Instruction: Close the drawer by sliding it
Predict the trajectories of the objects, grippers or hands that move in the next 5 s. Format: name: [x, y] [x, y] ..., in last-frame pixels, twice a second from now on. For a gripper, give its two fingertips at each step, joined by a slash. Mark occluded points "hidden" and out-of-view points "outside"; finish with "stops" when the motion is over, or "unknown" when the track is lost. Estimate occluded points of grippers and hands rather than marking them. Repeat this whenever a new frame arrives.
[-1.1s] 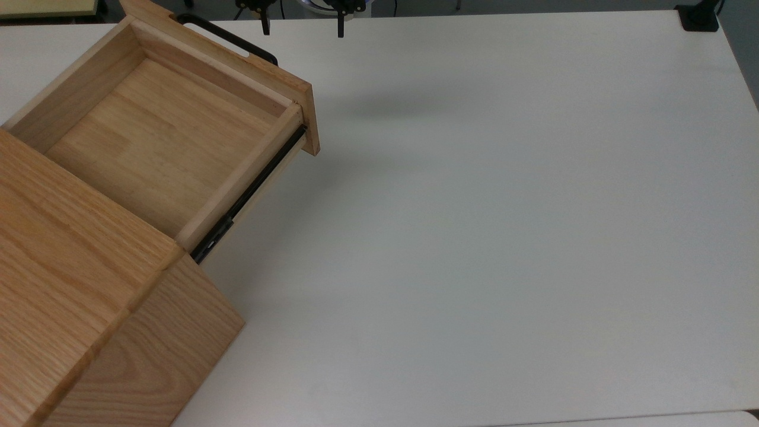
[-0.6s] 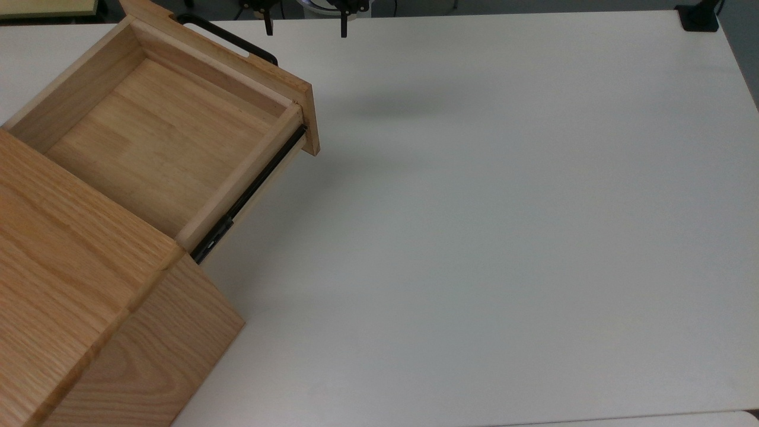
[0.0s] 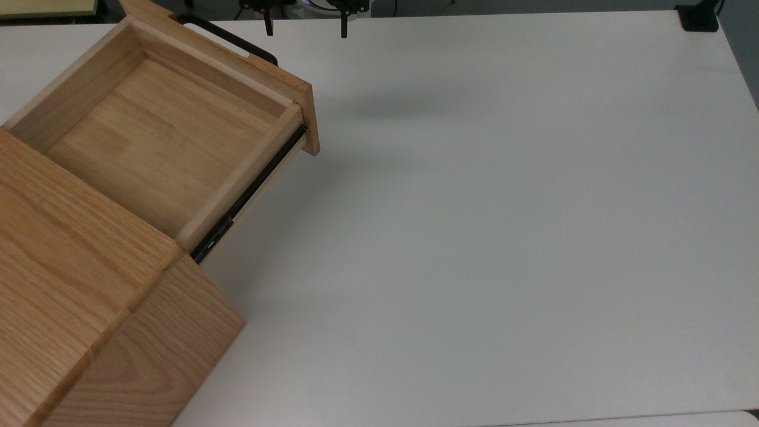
wooden drawer with black handle: [157, 135] [157, 135] [157, 135] [157, 135] [149, 143] [97, 203] [41, 267] [24, 287] stops
black robot gripper: [270, 34]/[344, 37] [272, 31]/[345, 33] outside outside [234, 38]/[240, 41] [180, 98]/[187, 102] [122, 154]/[130, 157] [126, 134]/[144, 143] [196, 48]/[242, 68] [259, 7]/[331, 25] [267, 14]/[343, 20]

